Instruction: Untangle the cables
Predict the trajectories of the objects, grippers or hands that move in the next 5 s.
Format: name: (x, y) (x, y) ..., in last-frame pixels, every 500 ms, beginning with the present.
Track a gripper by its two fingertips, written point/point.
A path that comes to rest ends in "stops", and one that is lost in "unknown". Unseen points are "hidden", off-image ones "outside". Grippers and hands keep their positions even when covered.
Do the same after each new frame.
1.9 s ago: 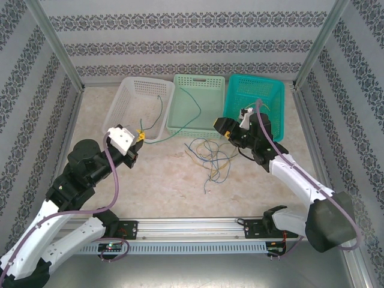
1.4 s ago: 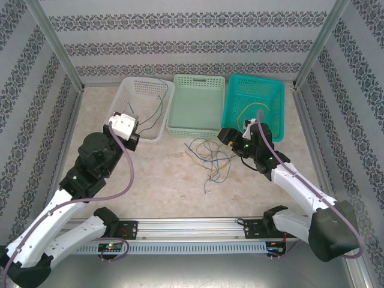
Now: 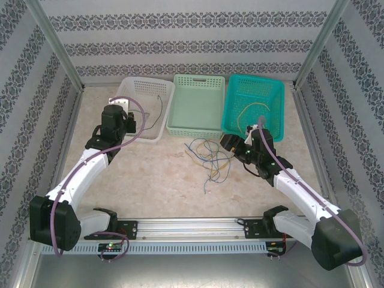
light blue cable: (209, 162) (209, 162) (209, 162) (209, 162) (209, 162) (209, 162) (209, 162) (211, 161) (214, 160) (216, 157) (215, 152)
blue cable: (210, 161) (210, 161) (210, 161) (210, 161) (210, 161) (210, 161) (210, 161) (210, 160) (210, 158) (210, 156) (209, 154)
robot's left gripper: (125, 113)/(128, 114) (115, 122)/(137, 121) (120, 119)/(143, 119) (151, 133)/(170, 140) (184, 163)/(195, 169) (197, 165)/(206, 169) (200, 163)/(208, 167) (198, 162)/(207, 166) (197, 159)/(206, 163) (198, 159)/(206, 163) (203, 155)/(211, 160)
robot's right gripper: (222, 140)/(231, 147) (220, 148)/(231, 154) (208, 154)/(219, 158) (210, 162)/(220, 165) (224, 162)/(235, 167) (230, 166)/(238, 170) (218, 173)/(229, 173) (218, 171)/(225, 170) (221, 162)/(221, 162) (229, 160)/(229, 160) (222, 151)/(222, 151)

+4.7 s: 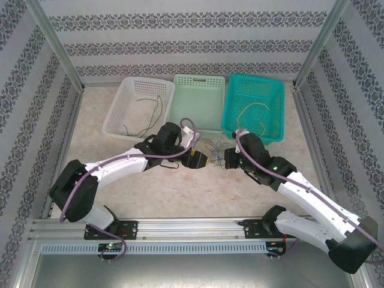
light blue cable: (216, 153) (215, 151) (213, 150) (213, 148) (219, 150) (228, 149) (234, 144) (235, 134) (237, 123) (235, 115) (236, 105)
blue cable: (209, 154) (209, 154) (209, 153) (209, 152) (209, 154) (209, 159) (209, 162) stops
yellow cable: (207, 156) (207, 155) (207, 154) (207, 153) (206, 155) (207, 159) (208, 162) stops
robot's left gripper: (200, 156)/(208, 161) (204, 155)/(212, 160) (203, 158)/(210, 163) (208, 158)/(213, 161) (203, 158)/(203, 158) (195, 160)/(195, 160) (191, 163)/(192, 163) (189, 162)/(192, 164) (184, 161)/(193, 165) (173, 150)/(191, 159) (177, 146)/(194, 156)
robot's right gripper: (226, 153)/(227, 153) (222, 150)/(223, 150) (220, 147)/(221, 147) (218, 144)/(219, 144) (233, 147)/(233, 147) (240, 147)/(241, 147) (256, 130)/(256, 130) (259, 120)/(259, 120) (257, 109)/(258, 109) (253, 104)/(253, 104) (256, 89)/(256, 89)

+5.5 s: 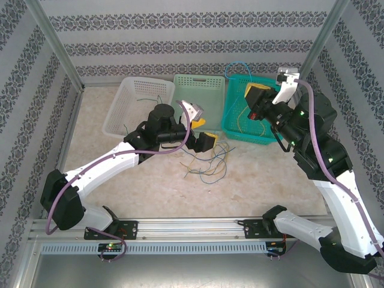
light blue cable: (233, 102) (229, 101) (215, 112) (204, 113) (198, 100) (195, 93) (193, 87) (195, 105) (199, 118) (201, 121) (201, 121)
robot's left gripper: (205, 122)/(217, 137) (218, 127)/(220, 131) (207, 113)/(207, 114) (206, 109)/(206, 109) (195, 90)/(196, 90) (183, 53)/(184, 54) (194, 62)/(194, 62) (198, 88)/(200, 89) (188, 102)/(203, 102) (179, 101)/(196, 103) (184, 147)/(199, 151)
robot's right gripper: (248, 86)/(249, 86) (243, 85)/(243, 85) (236, 133)/(246, 136) (218, 161)/(223, 164) (214, 165)/(217, 167) (212, 163)/(214, 165) (211, 163)/(214, 165) (211, 162)/(214, 165) (212, 163)/(217, 166) (220, 166)/(225, 169) (229, 161)/(236, 165)

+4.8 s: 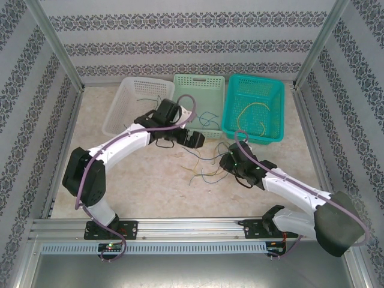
yellow cable: (210, 156) (211, 156) (211, 156) (211, 156) (211, 151) (210, 136) (206, 128) (204, 124) (204, 124) (204, 123) (203, 120)
yellow cable: (211, 165) (211, 165) (211, 165) (211, 165) (211, 164) (206, 166) (203, 162) (202, 160) stops
robot's left gripper: (187, 135)/(202, 141) (187, 154)/(200, 158) (191, 163)/(203, 166) (199, 163)/(200, 163) (201, 151)/(201, 151) (196, 137)/(197, 137) (188, 132)/(188, 133) (189, 133)/(189, 134) (190, 134)/(190, 135) (191, 133)/(191, 133) (192, 132)/(192, 132)
robot's right gripper: (223, 161)/(229, 164) (231, 162)/(239, 167) (228, 164)/(237, 169) (226, 166)/(236, 172) (227, 168)/(235, 173) (230, 170)/(236, 173) (229, 169)/(235, 172) (227, 162)/(236, 166) (220, 158)/(229, 162) (214, 155)/(224, 159) (213, 159)/(215, 160)

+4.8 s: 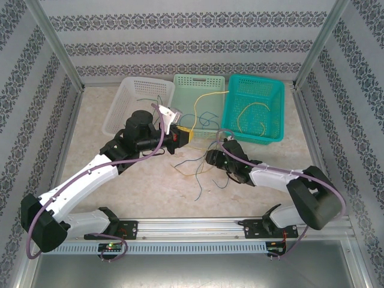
blue cable: (206, 166) (208, 163) (209, 160) (210, 161) (210, 161) (210, 161) (211, 160) (211, 161) (211, 159) (211, 155) (209, 151)
yellow cable: (205, 123) (200, 116) (195, 109) (196, 120) (198, 130) (200, 131) (198, 130) (188, 128) (179, 124) (172, 117) (170, 114)
yellow cable: (200, 161) (201, 161) (201, 161) (205, 161) (209, 161) (208, 161) (209, 161) (211, 166) (215, 172) (221, 177) (222, 176)
robot's left gripper: (193, 133)/(193, 134) (183, 124)/(184, 124) (175, 119)/(175, 119) (174, 131)/(174, 131) (175, 138)/(176, 139) (180, 138)/(180, 138) (176, 137)/(176, 137) (158, 131)/(159, 131) (159, 131)/(159, 131) (149, 121)/(150, 121) (152, 122)/(153, 123)
robot's right gripper: (209, 155)/(219, 159) (216, 162)/(216, 162) (216, 162)/(216, 163) (219, 163)/(220, 163) (223, 161)/(224, 161) (219, 160)/(219, 161) (220, 158)/(221, 158) (227, 165)/(228, 165) (232, 172)/(233, 172) (239, 176)/(240, 176) (232, 172)/(244, 177)

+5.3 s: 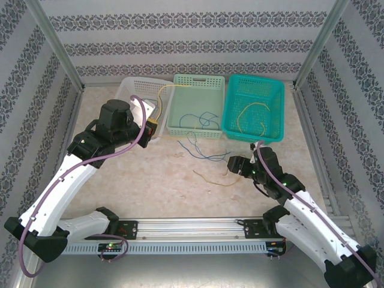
blue cable: (206, 151) (207, 151) (207, 152) (207, 153) (211, 164) (211, 164) (213, 163) stops
yellow cable: (173, 115) (173, 114) (173, 113) (173, 112) (146, 50) (172, 78) (182, 88) (191, 95) (196, 99) (197, 101) (199, 102)
robot's left gripper: (156, 124)/(156, 124) (160, 124)/(160, 124) (162, 123)/(162, 123) (154, 114)/(154, 115) (126, 79)/(126, 79) (147, 93)/(148, 94) (157, 97)/(158, 97) (169, 106)/(170, 106) (176, 113)/(176, 113) (171, 109)/(171, 109) (179, 113)/(179, 113)
robot's right gripper: (230, 161)/(244, 165) (205, 147)/(220, 144) (197, 139)/(207, 136) (206, 141)/(206, 140) (216, 162)/(216, 162) (211, 163)/(217, 163) (211, 151)/(225, 149) (214, 125)/(228, 128) (213, 113)/(224, 119) (213, 113)/(222, 118) (211, 115)/(219, 123)

